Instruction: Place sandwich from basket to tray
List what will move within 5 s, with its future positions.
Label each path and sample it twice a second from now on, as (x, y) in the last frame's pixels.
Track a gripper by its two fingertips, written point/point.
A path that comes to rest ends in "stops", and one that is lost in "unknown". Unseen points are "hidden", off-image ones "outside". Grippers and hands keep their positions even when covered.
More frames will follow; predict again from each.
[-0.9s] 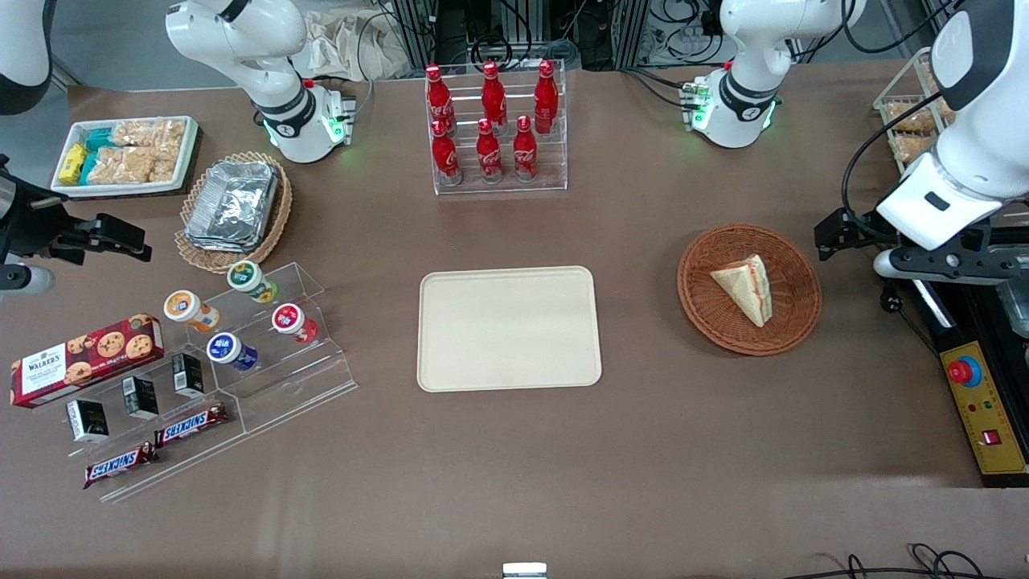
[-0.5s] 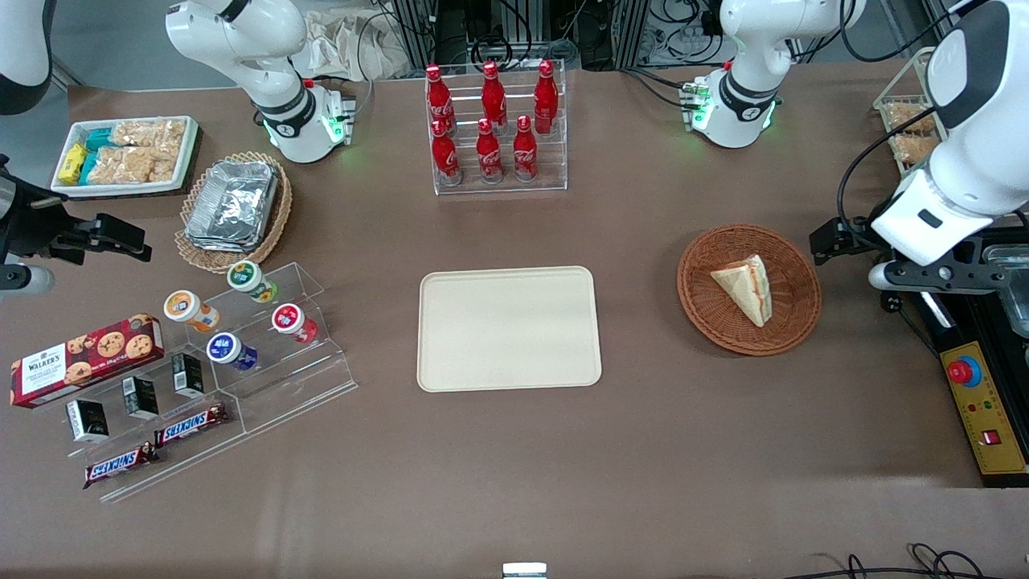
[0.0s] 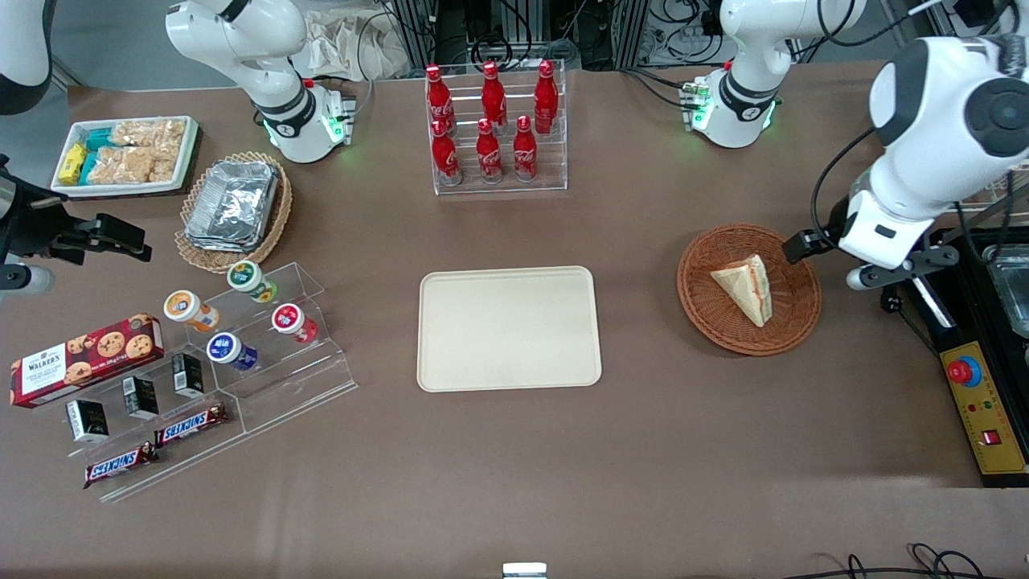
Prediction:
triangular sandwich: (744, 289) (744, 289) (744, 289) (744, 289) (758, 286) (779, 279) (789, 258) (670, 293) (587, 329) (570, 334) (569, 335)
gripper: (791, 261)/(843, 245) (770, 263)/(808, 237) (750, 287)/(778, 258) (735, 292)/(761, 265) (740, 289)/(751, 277) (766, 275)/(775, 268) (788, 239)/(802, 235) (655, 268)/(670, 264) (574, 313)/(586, 310) (565, 320)/(575, 318) (560, 323)/(574, 320)

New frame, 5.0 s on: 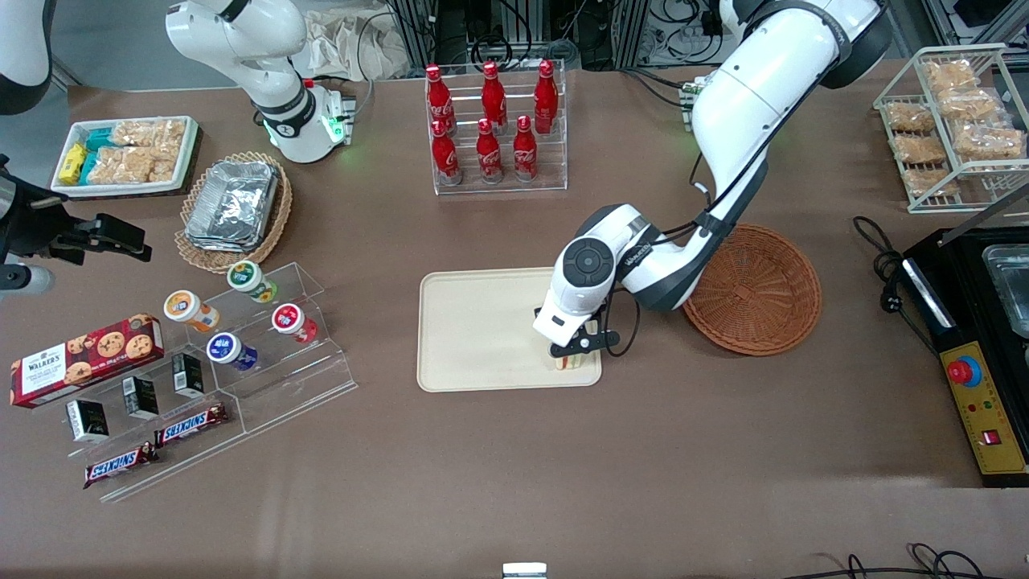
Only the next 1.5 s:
gripper: (559, 323)/(575, 320) (549, 329)/(590, 319) (602, 307)/(653, 292) (783, 234)/(846, 229)

